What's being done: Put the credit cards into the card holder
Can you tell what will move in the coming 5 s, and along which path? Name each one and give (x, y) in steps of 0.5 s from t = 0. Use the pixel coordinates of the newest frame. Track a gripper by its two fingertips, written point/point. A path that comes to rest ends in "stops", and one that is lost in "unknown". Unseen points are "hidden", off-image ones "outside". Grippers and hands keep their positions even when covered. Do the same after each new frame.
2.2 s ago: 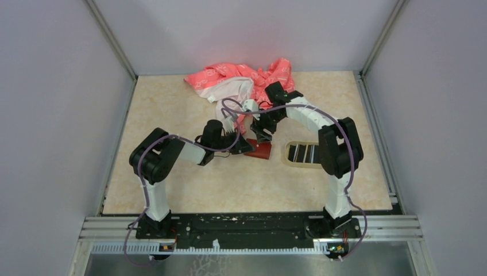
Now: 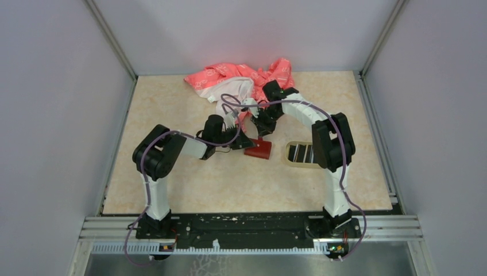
robot's left gripper: (254, 144)/(254, 144) (255, 143)/(255, 143) (255, 143)/(255, 143) (255, 143)/(255, 143) (255, 144)/(255, 144) (255, 144)/(255, 144) (255, 144)/(255, 144) (255, 145)/(255, 145) (253, 145)/(253, 145) (249, 145)/(249, 145) (236, 141)/(245, 146)
robot's right gripper: (260, 136)/(260, 136) (261, 141)/(261, 141) (259, 143)/(259, 143) (259, 144)/(259, 144) (259, 144)/(259, 144) (259, 146)/(259, 146) (259, 146)/(259, 146) (258, 147)/(258, 147) (256, 151)/(256, 151) (252, 157)/(252, 151) (260, 147)/(263, 135)

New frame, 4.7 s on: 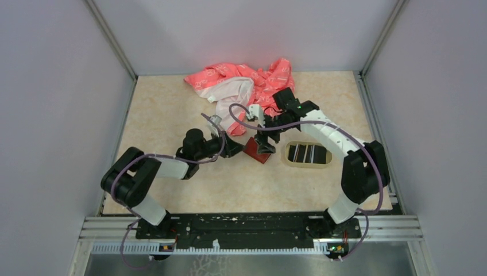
robot's left gripper: (241, 145)/(245, 146) (236, 143)/(243, 144) (244, 142)/(249, 143) (247, 141)/(252, 142) (252, 141)/(252, 141) (246, 143)/(249, 144) (253, 148)/(253, 148) stops
robot's right gripper: (257, 152)/(259, 135) (262, 149)/(267, 138) (262, 142)/(264, 138) (263, 139)/(263, 139) (262, 141)/(262, 141) (263, 143)/(263, 143) (262, 144)/(262, 144) (263, 144)/(263, 144) (264, 146)/(264, 146) stops

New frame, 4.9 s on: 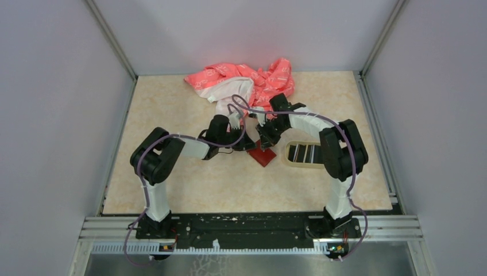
robot's left gripper: (256, 146)/(256, 146) (241, 144)/(248, 151) (245, 163)/(249, 178) (256, 152)/(257, 161) (255, 156)/(254, 165) (256, 153)/(256, 160) (259, 151)/(258, 158) (259, 151)/(258, 158) (259, 150)/(259, 157) (259, 150)/(259, 157) (262, 147)/(262, 155)
robot's right gripper: (261, 149)/(261, 149) (261, 148)/(261, 148) (259, 146)/(260, 143) (267, 139)/(268, 136) (268, 139)/(270, 135) (267, 145)/(270, 140) (267, 142)/(271, 138) (268, 141)/(269, 139) stops

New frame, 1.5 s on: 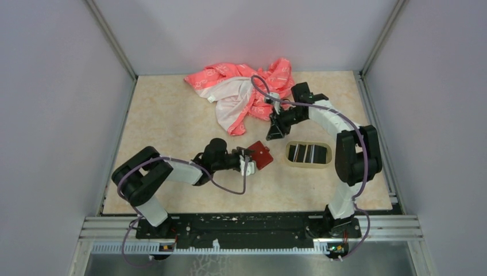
robot's left gripper: (256, 152)/(256, 161) (255, 156)/(254, 165) (256, 153)/(256, 160) (259, 151)/(258, 158) (259, 151)/(258, 158) (259, 150)/(259, 157) (259, 150)/(259, 157) (262, 147)/(262, 155) (263, 146)/(263, 153) stops

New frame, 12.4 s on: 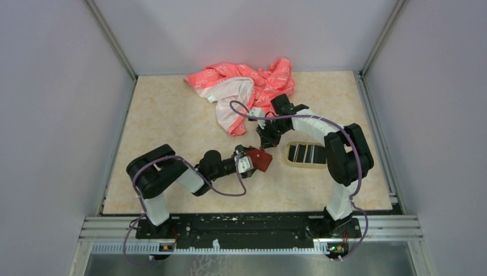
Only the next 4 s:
robot's left gripper: (256, 150)/(261, 166) (251, 156)/(257, 173) (249, 159)/(254, 175) (253, 161)/(256, 172) stops
robot's right gripper: (262, 148)/(262, 148) (259, 152)/(259, 152) (257, 155)/(257, 155) (257, 155)/(257, 155) (258, 157)/(258, 157) (259, 159)/(259, 159) (259, 157)/(259, 157) (260, 158)/(260, 155) (260, 155)/(261, 152)

